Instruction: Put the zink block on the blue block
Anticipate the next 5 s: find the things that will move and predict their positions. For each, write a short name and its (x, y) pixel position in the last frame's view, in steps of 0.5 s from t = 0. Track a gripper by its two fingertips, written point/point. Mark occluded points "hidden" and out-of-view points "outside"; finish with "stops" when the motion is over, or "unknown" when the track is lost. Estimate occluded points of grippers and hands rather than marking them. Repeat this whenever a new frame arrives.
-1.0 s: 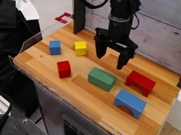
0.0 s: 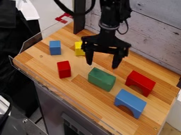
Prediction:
green rectangular block: (102, 79) (102, 79) (102, 79) (102, 79) (102, 78) (103, 73) (108, 74) (118, 81) (129, 88) (135, 93) (138, 97)
black robot gripper: (90, 65)/(114, 68) (95, 68)/(116, 62) (97, 84)/(114, 70) (97, 87)/(112, 73) (97, 87)/(110, 74) (97, 80)/(108, 69) (101, 78)/(111, 69) (110, 85)/(122, 76) (120, 92)/(132, 82) (126, 98)/(138, 88) (130, 102)/(141, 92)

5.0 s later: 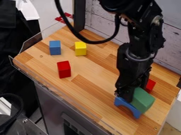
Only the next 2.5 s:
black robot gripper: (130, 102)/(141, 92) (126, 104)/(142, 92) (119, 85)/(141, 75) (105, 45)/(131, 44) (78, 45)/(100, 51) (76, 43)/(95, 52)

